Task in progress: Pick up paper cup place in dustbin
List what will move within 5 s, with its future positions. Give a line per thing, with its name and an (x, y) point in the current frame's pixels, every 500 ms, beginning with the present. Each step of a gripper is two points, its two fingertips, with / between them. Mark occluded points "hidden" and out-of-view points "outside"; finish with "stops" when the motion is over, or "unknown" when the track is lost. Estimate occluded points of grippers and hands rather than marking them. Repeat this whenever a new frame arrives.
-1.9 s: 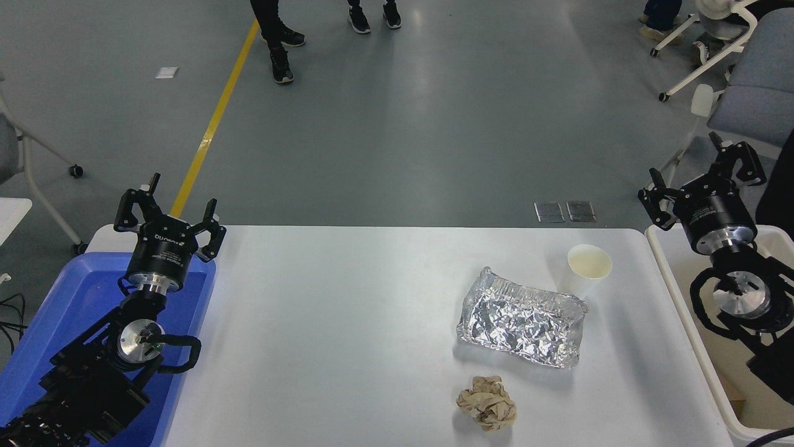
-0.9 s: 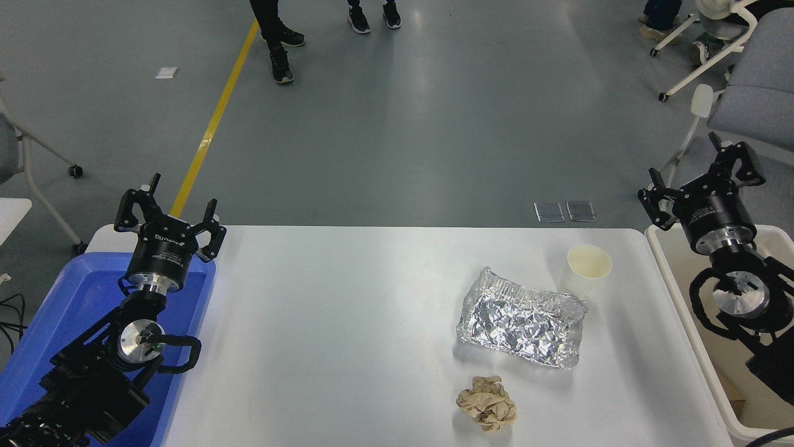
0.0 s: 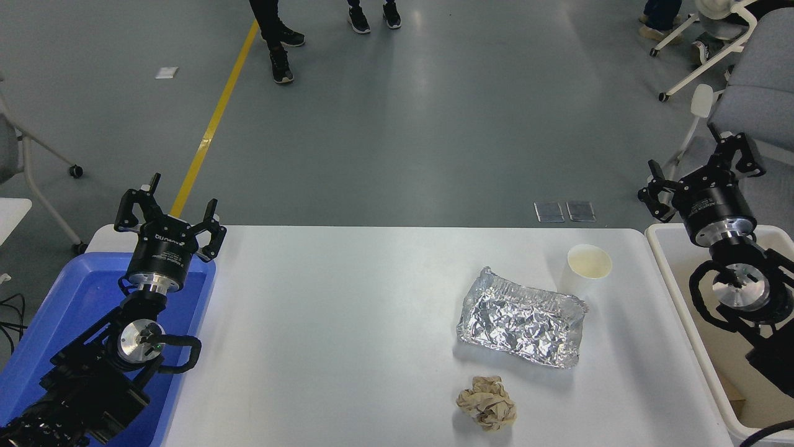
robot's right gripper: (705, 125)/(651, 160) (728, 77)/(681, 125) (701, 71)/(700, 127) (685, 88)/(727, 125) (631, 136)/(689, 161) (579, 206)/(645, 219) (543, 240)/(608, 242) (553, 245)/(614, 248) (587, 240)/(640, 239) (602, 257)/(654, 254) (602, 263)/(651, 261)

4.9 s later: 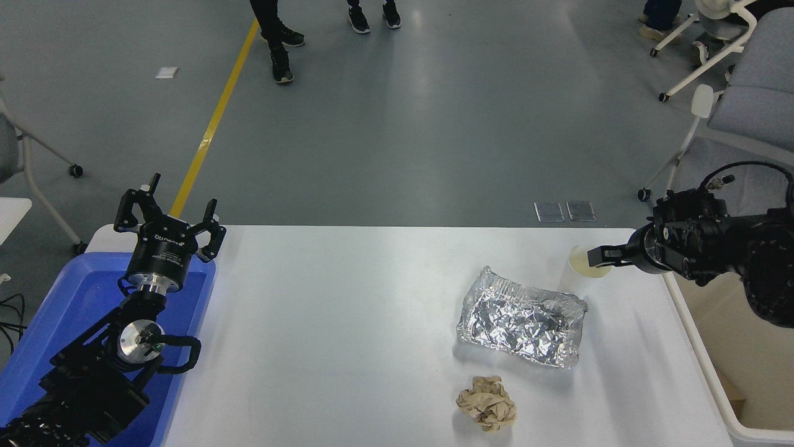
white paper cup: (584, 272) (583, 272) (584, 270) (593, 239) (618, 182) (640, 133) (648, 131) (745, 164) hidden hidden (771, 339)
robot's right gripper: (603, 262)/(652, 259) (614, 267)/(615, 267) (603, 264)/(603, 264) (612, 231)/(612, 231) (647, 173)/(647, 173) (669, 124)/(669, 124) (682, 127)/(682, 127) outside outside outside (786, 327)/outside

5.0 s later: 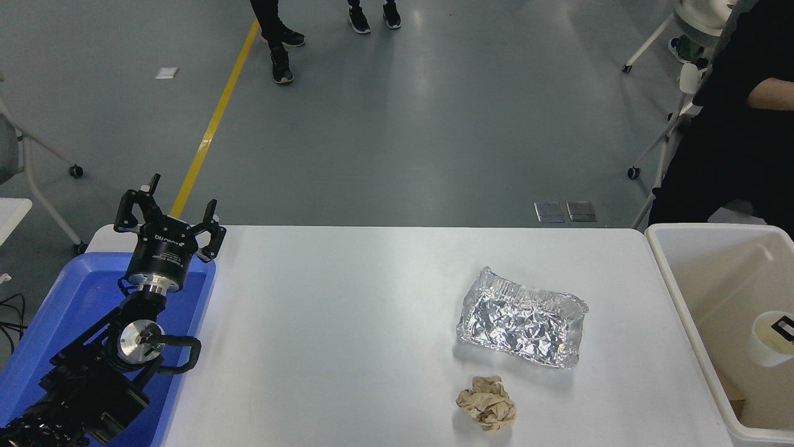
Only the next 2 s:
robot's right gripper: (786, 327)/outside (768, 279)/outside (673, 172)/(716, 203) (600, 144)/(652, 168) (551, 194)/(614, 212)

